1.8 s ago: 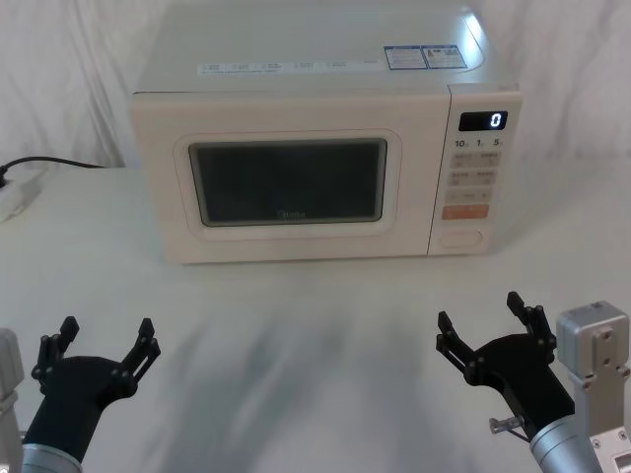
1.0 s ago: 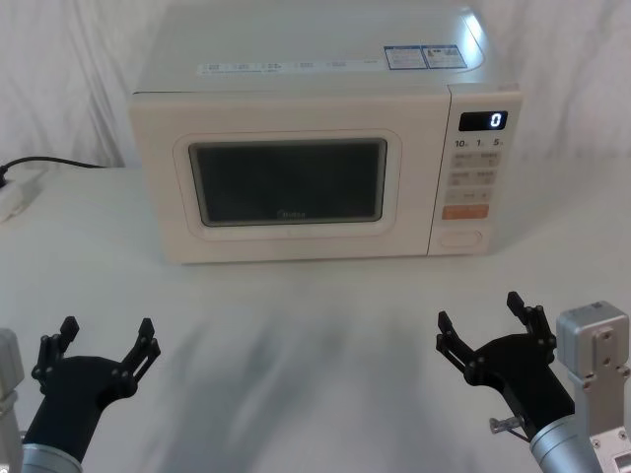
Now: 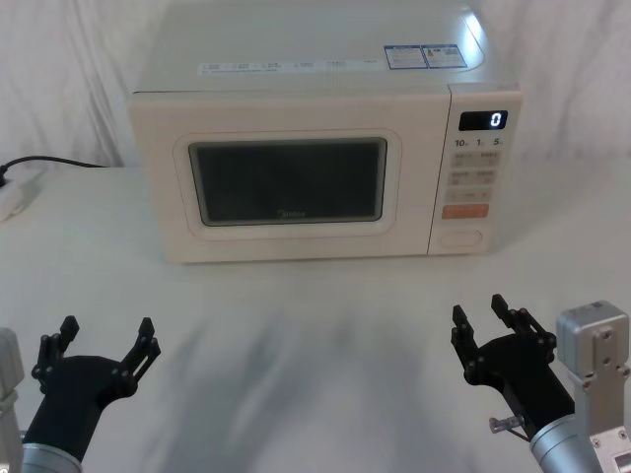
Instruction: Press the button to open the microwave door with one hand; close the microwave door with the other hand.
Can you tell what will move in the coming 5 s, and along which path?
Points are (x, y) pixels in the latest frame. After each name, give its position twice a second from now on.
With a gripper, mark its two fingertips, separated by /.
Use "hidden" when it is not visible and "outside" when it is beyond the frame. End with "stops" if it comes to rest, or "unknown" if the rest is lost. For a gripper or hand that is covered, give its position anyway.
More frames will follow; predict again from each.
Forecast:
right gripper: (457, 307)/(496, 298) (475, 307)/(484, 305) (476, 307)/(483, 305) (474, 288)/(481, 286) (469, 264)/(476, 263) (469, 252)/(475, 251) (468, 239)/(474, 238) (465, 235)/(471, 234) stops

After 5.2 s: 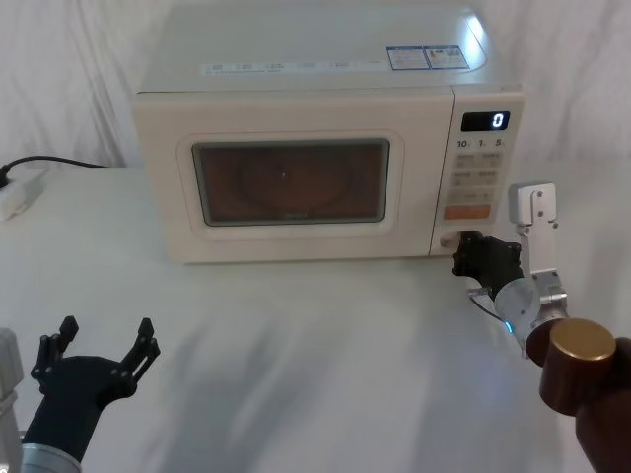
microwave door: (297, 180) (270, 231) (233, 265) (215, 276) stops
left gripper: (72, 319)/(147, 321) (72, 319)/(147, 320) (72, 318)/(147, 320) (72, 317)/(147, 319) (72, 316)/(147, 318) (72, 316)/(147, 318) (76, 317)/(142, 319) (82, 318)/(136, 319) (88, 319)/(130, 320) (95, 320)/(122, 321) (102, 321)/(114, 321)
right gripper: (464, 233)/(470, 233) (466, 232)/(473, 231) (473, 234)/(480, 233) (483, 244)/(489, 243) (483, 249)/(489, 248) stops

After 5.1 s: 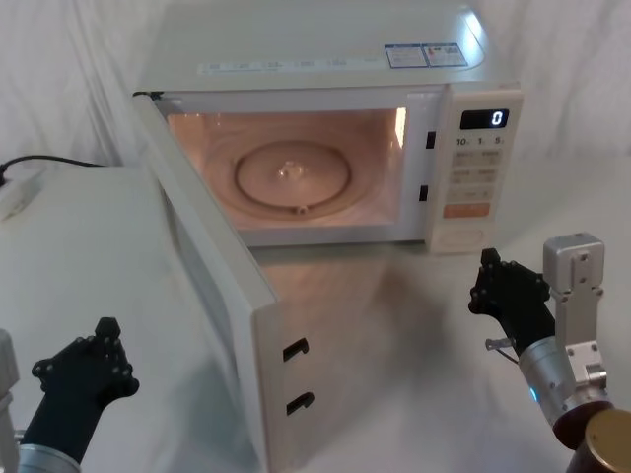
microwave door: (211, 278) (216, 275) (222, 271) (227, 268) (256, 248) (282, 218) (289, 208) (289, 208) (290, 208) (294, 200) (297, 190)
left gripper: (104, 321)/(112, 321) (132, 286)/(141, 287) (160, 251)/(169, 252) (188, 216)/(197, 218) (221, 190)/(230, 192) (259, 161)/(267, 163) (263, 158)/(270, 160) (263, 158)/(270, 160) (269, 156)/(276, 158) (281, 141)/(288, 143) (291, 122)/(298, 124)

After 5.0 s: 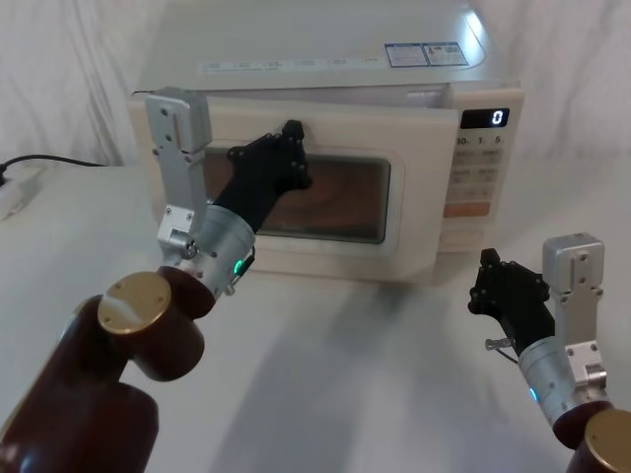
microwave door: (297, 190) (297, 184) (298, 181) stops
left gripper: (291, 122)/(298, 124) (296, 116)/(303, 118) (298, 113)/(305, 115) (299, 111)/(306, 112) (300, 108)/(307, 110) (296, 121)/(303, 122) (272, 157)/(279, 158) (243, 201)/(250, 202) (216, 236)/(224, 236) (201, 247)/(209, 247) (198, 251)/(207, 251)

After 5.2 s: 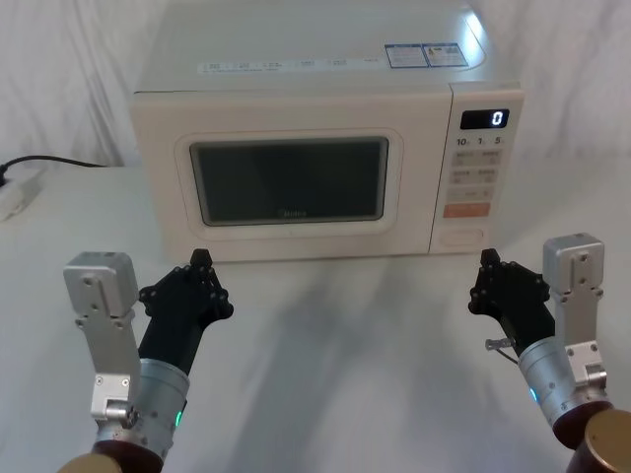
left gripper: (197, 252)/(206, 252) (198, 251)/(206, 252) (198, 251)/(206, 252) (198, 251)/(206, 251) (198, 251)/(206, 251) (198, 250)/(207, 251) (186, 246)/(222, 247) (173, 247)/(236, 248) stops
right gripper: (485, 251)/(492, 250) (485, 251)/(492, 250) (482, 251)/(493, 249) (471, 251)/(501, 245) (459, 253)/(513, 243) (455, 254)/(519, 242) stops

